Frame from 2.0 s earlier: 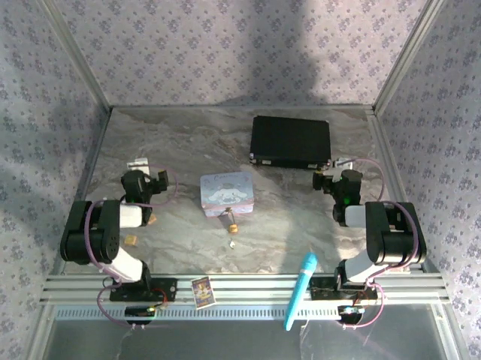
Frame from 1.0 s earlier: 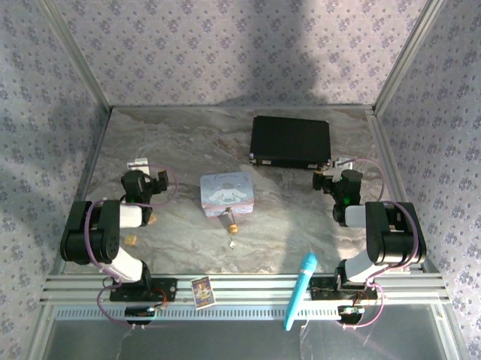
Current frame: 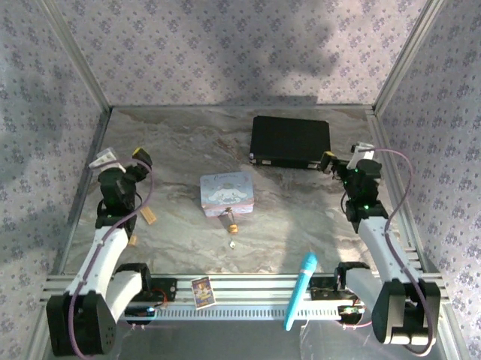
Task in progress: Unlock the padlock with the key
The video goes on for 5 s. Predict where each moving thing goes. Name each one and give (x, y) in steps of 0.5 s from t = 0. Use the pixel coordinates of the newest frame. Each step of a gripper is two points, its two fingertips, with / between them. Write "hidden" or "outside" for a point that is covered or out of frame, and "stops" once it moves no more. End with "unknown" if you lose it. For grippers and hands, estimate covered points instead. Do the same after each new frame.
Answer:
small silver key: (232, 244) (232, 244) hidden hidden hidden hidden (234, 238) (224, 229) (221, 227) (226, 217) (231, 210)
robot's left gripper: (115, 165)/(139, 151) (175, 190)/(194, 178) (193, 220)/(212, 210) (196, 221)/(213, 213) (196, 225)/(214, 218) (197, 225)/(216, 219) (211, 224)/(221, 219) (214, 227)/(220, 222) (219, 222)/(219, 222) (219, 201)/(219, 201) (234, 210)/(234, 210)
robot's right gripper: (329, 154)/(356, 159) (283, 188)/(303, 188) (243, 233)/(255, 230) (226, 239)/(235, 236) (230, 246)/(237, 244) (234, 244)/(235, 244) (237, 237)/(237, 237) (227, 229)/(227, 229) (223, 227)/(225, 227) (241, 207)/(251, 202) (236, 218)/(240, 213)

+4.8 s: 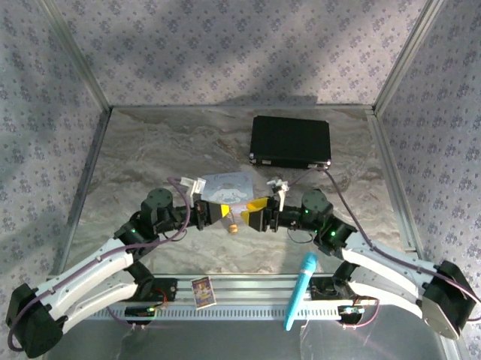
small silver key: (231, 210) hidden hidden hidden (234, 211) (250, 210) (256, 216) (255, 220) (252, 225) (245, 236) (242, 234)
robot's left gripper: (228, 208)/(228, 208) (237, 211)/(237, 211) (235, 208)/(235, 208) (235, 206)/(235, 206) (226, 200)/(237, 204) (216, 218)/(233, 215) (220, 224)/(235, 220) (227, 221)/(238, 217) (232, 221)/(235, 219) (234, 219)/(235, 219) (231, 218)/(231, 217)
robot's right gripper: (242, 214)/(247, 206) (233, 219)/(234, 215) (236, 217)/(238, 212) (235, 214)/(235, 213) (237, 212)/(237, 212) (254, 211)/(254, 211) (259, 219)/(259, 219) (259, 223)/(259, 223) (255, 228)/(255, 228) (247, 238)/(247, 238) (244, 236)/(244, 236)

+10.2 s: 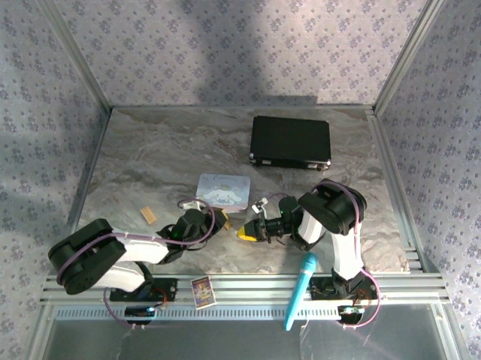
small silver key: (236, 232) (235, 231) (236, 228) (238, 223) (242, 226) (246, 226) (247, 219) (248, 217) stops
robot's left gripper: (225, 216)/(226, 216) (226, 216)/(227, 216) (228, 213)/(229, 213) (231, 213)/(232, 213) (227, 216)/(228, 215) (222, 220)/(227, 217) (233, 216)/(238, 214) (241, 219)/(245, 218) (247, 220)/(250, 220) (248, 221)/(250, 220) (246, 214)/(246, 214)
robot's right gripper: (238, 234)/(238, 234) (238, 233)/(238, 233) (239, 230)/(239, 231) (238, 222)/(239, 222) (245, 230)/(245, 230) (248, 228)/(248, 228) (249, 217)/(249, 217) (251, 220)/(251, 220) (253, 218)/(253, 218) (254, 216)/(254, 216) (257, 210)/(266, 214)

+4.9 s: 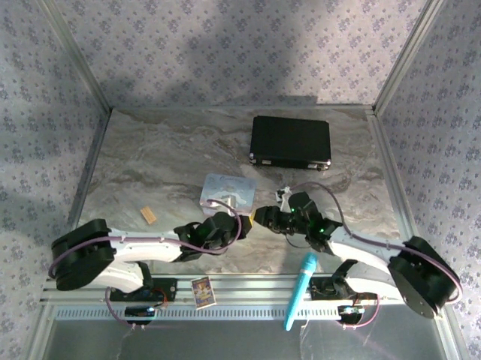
small silver key: (253, 218) (247, 211) (249, 212) (250, 213) (251, 213) (254, 210) (258, 210) (258, 213) (256, 216) (256, 223) (256, 225)
robot's left gripper: (250, 220)/(250, 220) (243, 210)/(243, 210) (245, 215)/(245, 215) (247, 213)/(247, 213) (249, 214)/(249, 214) (244, 206)/(251, 210) (222, 219)/(241, 217) (219, 222)/(236, 218) (222, 226)/(234, 224) (226, 224)/(233, 223) (231, 225)/(236, 222)
robot's right gripper: (252, 216)/(257, 219) (266, 202)/(272, 204) (255, 209)/(256, 207) (251, 213)/(251, 211) (252, 211)/(252, 210) (253, 210)/(253, 210) (263, 206)/(263, 206) (259, 211)/(259, 211) (259, 214)/(260, 214) (260, 216)/(260, 216) (260, 228)/(260, 228)

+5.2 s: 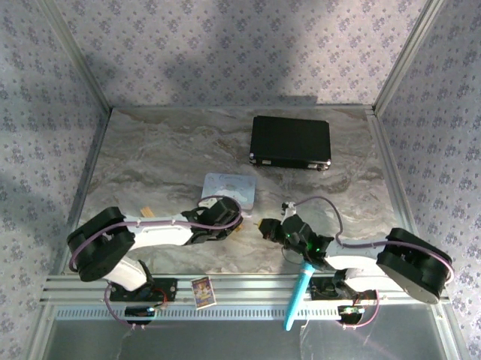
blue and pink tin box: (228, 195) (229, 193) (230, 191) (230, 190) (230, 189) (230, 189) (230, 188) stops
brass padlock: (238, 227) (240, 222) (245, 219) (245, 218) (246, 217) (247, 216) (248, 215) (248, 214) (247, 213) (248, 215) (249, 223)
small silver key: (256, 224) (255, 224) (252, 222) (252, 221) (252, 221) (252, 219) (253, 217) (252, 217) (252, 215) (252, 217) (253, 222)
robot's left gripper: (234, 224)/(238, 219) (237, 221)/(240, 216) (241, 219)/(244, 214) (242, 218)/(245, 213) (242, 218)/(245, 213) (243, 217)/(245, 212) (244, 215)/(247, 210) (244, 214)/(247, 209) (243, 214)/(245, 209) (252, 214)/(253, 213) (247, 228)/(249, 224)

